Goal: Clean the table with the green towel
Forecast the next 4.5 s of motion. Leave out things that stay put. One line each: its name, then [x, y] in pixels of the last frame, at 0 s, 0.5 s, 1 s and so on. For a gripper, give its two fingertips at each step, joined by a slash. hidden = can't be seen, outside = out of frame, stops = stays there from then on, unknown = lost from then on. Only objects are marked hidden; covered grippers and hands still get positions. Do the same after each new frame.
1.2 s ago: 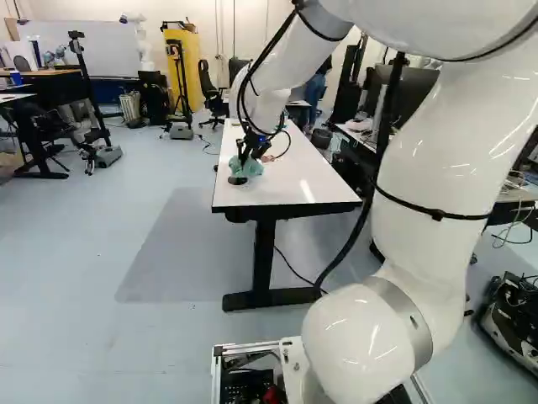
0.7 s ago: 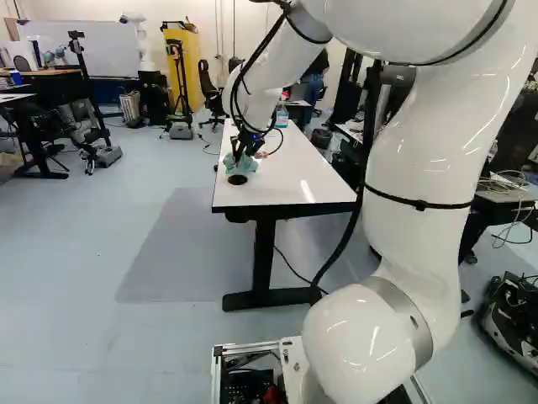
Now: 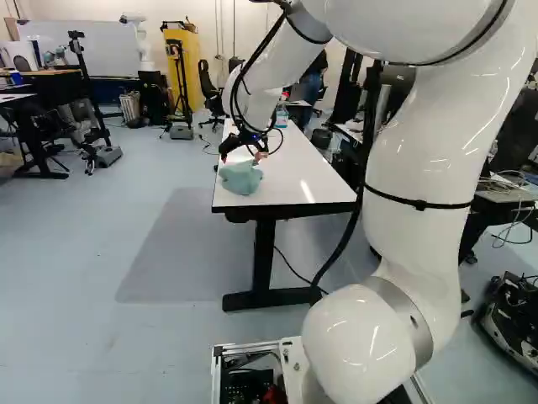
robot's right gripper: [227, 162]/[253, 162] [224, 161]/[256, 161] [227, 162]/[259, 161] [232, 163]/[264, 163] [241, 166]/[273, 165] [253, 170]/[286, 169] [264, 175]/[297, 175] [271, 180]/[306, 180] [275, 184]/[311, 183] [276, 185]/[312, 184]

